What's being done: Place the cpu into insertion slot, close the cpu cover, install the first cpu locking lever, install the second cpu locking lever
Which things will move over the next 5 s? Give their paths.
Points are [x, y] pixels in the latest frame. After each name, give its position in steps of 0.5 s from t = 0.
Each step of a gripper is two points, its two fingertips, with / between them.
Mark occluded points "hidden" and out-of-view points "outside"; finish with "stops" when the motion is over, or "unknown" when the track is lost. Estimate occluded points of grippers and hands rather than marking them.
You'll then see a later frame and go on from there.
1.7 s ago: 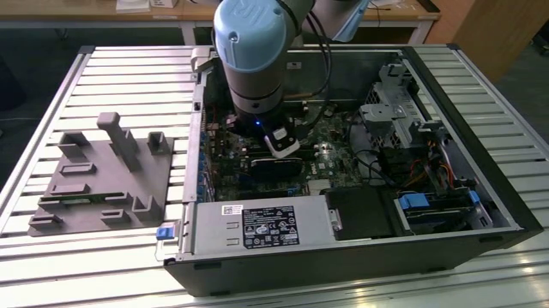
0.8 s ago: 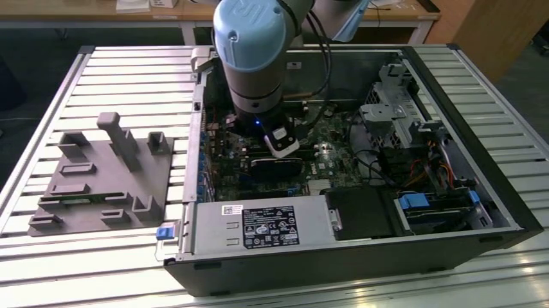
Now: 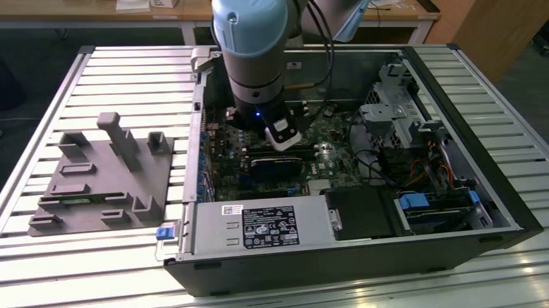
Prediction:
gripper: [264, 141]/[264, 141] [266, 143]/[266, 143] [270, 145]/[270, 145] [277, 146]/[276, 146] [280, 144]/[279, 144] [282, 140]/[282, 140] [285, 138]/[284, 138] [286, 138]/[286, 138] [286, 136]/[286, 136] stops

